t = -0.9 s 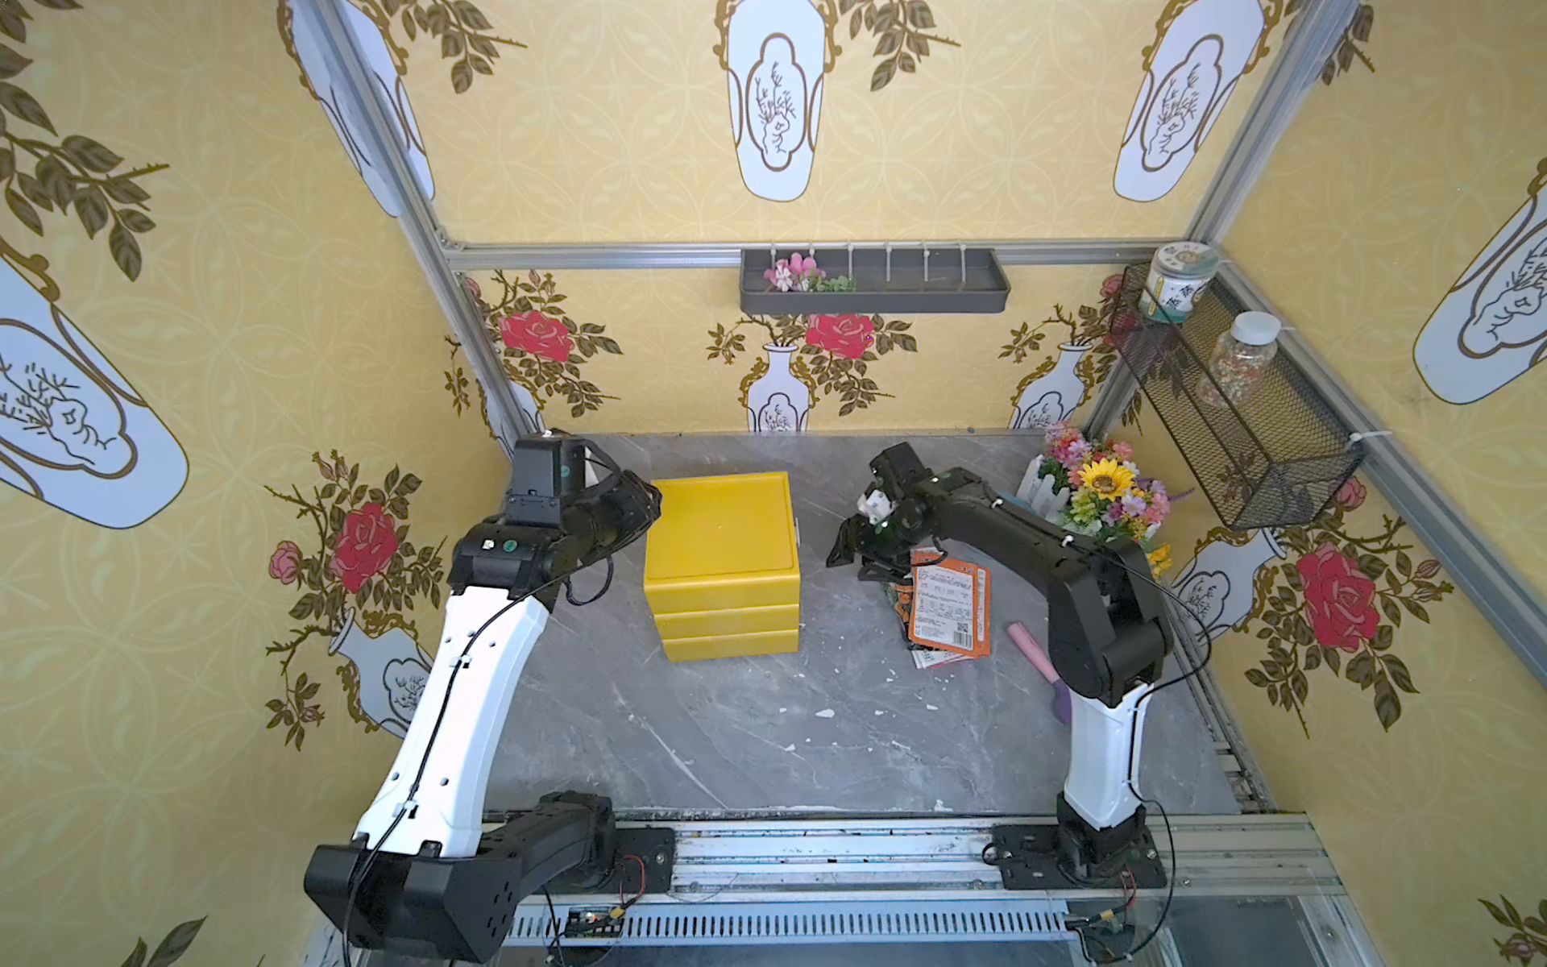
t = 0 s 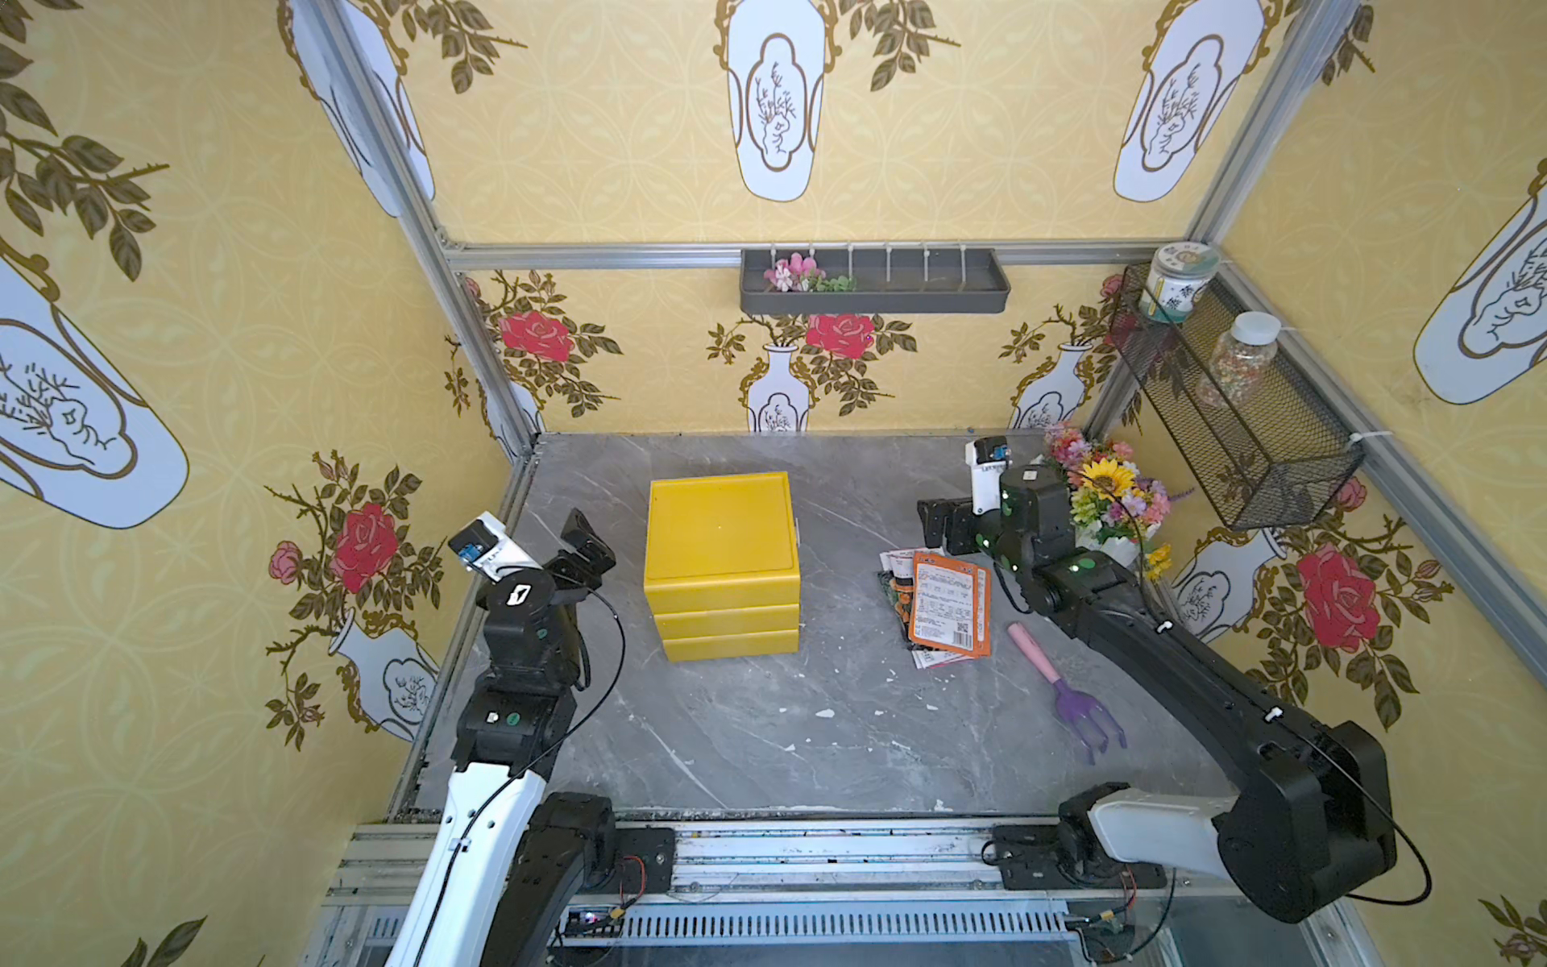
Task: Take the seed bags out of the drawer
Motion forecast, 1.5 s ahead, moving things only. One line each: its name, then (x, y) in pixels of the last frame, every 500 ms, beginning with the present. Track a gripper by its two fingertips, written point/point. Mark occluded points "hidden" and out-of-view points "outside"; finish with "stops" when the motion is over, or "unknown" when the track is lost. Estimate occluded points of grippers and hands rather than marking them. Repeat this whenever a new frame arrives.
left gripper: (575, 510)/(483, 590) (587, 583)/(508, 655) (585, 583)/(508, 655) (604, 575)/(522, 636)
right gripper: (926, 542)/(919, 505) (964, 614)/(964, 578) (981, 607)/(981, 571) (984, 633)/(986, 600)

